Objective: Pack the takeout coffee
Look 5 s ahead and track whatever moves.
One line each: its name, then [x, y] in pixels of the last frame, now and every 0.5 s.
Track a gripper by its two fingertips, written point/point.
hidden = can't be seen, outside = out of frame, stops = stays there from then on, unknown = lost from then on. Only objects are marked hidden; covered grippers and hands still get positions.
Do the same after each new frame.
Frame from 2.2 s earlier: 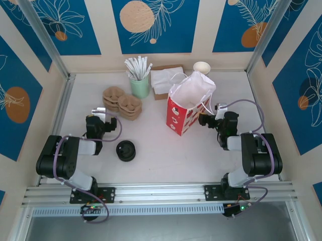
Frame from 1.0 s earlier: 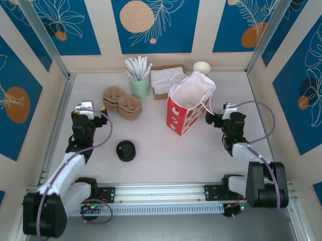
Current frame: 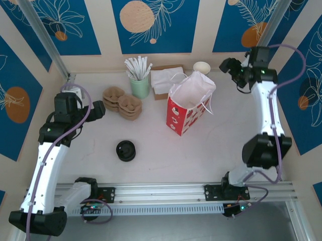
green paper cup: [201, 71] [201, 71] [201, 71] [201, 70] [202, 63] [210, 55] [229, 47] [235, 85] [226, 114] [200, 134] [184, 139]
robot's left gripper: [80, 110]/[100, 105] [84, 115]/[103, 111] [85, 116]/[105, 113] [84, 116]/[104, 113] [84, 117]/[104, 114] [83, 116]/[104, 113] [85, 115]/[105, 112] [86, 116]/[106, 113] [89, 119]/[108, 116] [95, 122]/[112, 118] [101, 136]/[117, 132]
robot's right gripper: [223, 67]/[234, 78] [212, 66]/[219, 71] [208, 67]/[212, 70] [209, 69]/[210, 69] [211, 62]/[211, 62] [218, 50]/[218, 50] [244, 47]/[244, 48] [251, 87]/[251, 87] [242, 114]/[242, 114] [211, 133]/[211, 133] [186, 143]/[186, 143]

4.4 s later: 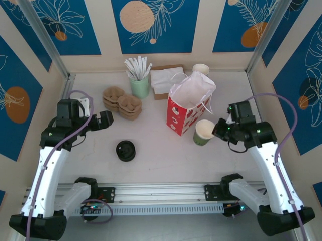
green paper cup: [204, 133] [187, 138] [171, 143] [154, 148] [153, 146] [152, 145] stops
black cup lid: [126, 150] [126, 150] [126, 150] [126, 150] [126, 150] [126, 150] [126, 149] [126, 149] [126, 144] [127, 137] [130, 133]
robot's left gripper: [93, 120]/[111, 116] [100, 133]/[116, 129] [108, 144]/[123, 140] [111, 146]/[124, 144] [113, 148]/[122, 147] [115, 149]/[121, 148] [116, 149]/[120, 148] [117, 150]/[119, 149] [117, 146]/[118, 145] [119, 134]/[120, 134] [125, 132]/[125, 131]
robot's right gripper: [216, 130]/[216, 131] [190, 141]/[191, 141] [173, 143]/[173, 143] [165, 144]/[165, 144] [160, 143]/[161, 144] [156, 140]/[160, 140] [158, 139]/[165, 140] [161, 136]/[168, 137] [158, 134]/[165, 135] [145, 133]/[154, 134] [136, 129]/[147, 129]

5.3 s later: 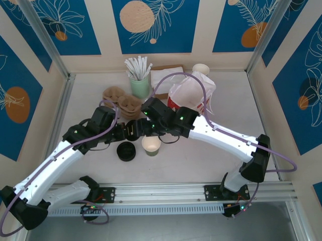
black cup lid: [132, 131] [134, 130] [136, 129] [142, 128] [146, 129] [152, 130] [156, 132] [155, 134] [155, 134] [156, 134] [157, 132]
robot's left gripper: [126, 132]/[127, 132] [128, 132]/[129, 132] [129, 130]/[130, 130] [123, 121]/[135, 122] [120, 110]/[133, 119] [129, 113]/[138, 130] [141, 122]/[144, 140] [145, 127]/[146, 140] [146, 131]/[147, 141] [146, 135]/[146, 139] [149, 133]/[149, 135]
robot's right gripper: [136, 130]/[146, 129] [138, 129]/[146, 128] [143, 127]/[145, 127] [148, 126]/[150, 126] [151, 129]/[153, 130] [159, 131]/[161, 132] [161, 134]/[162, 135] [160, 135]/[162, 136] [159, 136]/[160, 137] [159, 136]/[160, 137] [160, 130]/[165, 133]

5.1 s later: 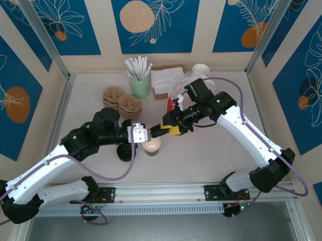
black cup lid: [158, 131] [155, 129] [146, 123] [138, 123] [142, 132] [148, 138] [150, 141] [152, 142] stops
robot's left gripper: [150, 133]/[150, 134] [148, 131]/[148, 132] [139, 125]/[139, 125] [130, 125]/[130, 125] [136, 133]/[136, 133] [143, 136]/[143, 136] [144, 140]/[144, 140] [144, 141]/[145, 141] [143, 143]/[145, 142] [142, 148]/[144, 147] [140, 150]/[144, 148]
robot's right gripper: [161, 128]/[167, 131] [170, 126]/[176, 130] [171, 135]/[177, 138] [164, 140]/[171, 142] [164, 139]/[171, 142] [163, 138]/[170, 141] [160, 137]/[167, 141] [159, 138]/[166, 141] [158, 138]/[165, 142] [155, 138]/[163, 142] [155, 138]/[162, 141]

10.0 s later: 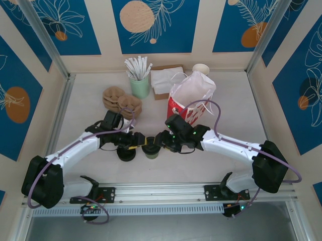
robot's left gripper: [139, 145]/[146, 143] [138, 138]/[145, 136] [135, 127]/[143, 126] [121, 114]/[133, 111] [113, 109]/[122, 103] [119, 109]/[126, 104] [123, 108]/[128, 104] [119, 106]/[125, 101] [119, 107]/[124, 102] [121, 107]/[125, 103] [123, 105]/[125, 103]
robot's right gripper: [156, 143]/[164, 146] [157, 142]/[165, 145] [157, 137]/[166, 140] [171, 128]/[179, 130] [196, 120]/[202, 123] [201, 113]/[206, 118] stops

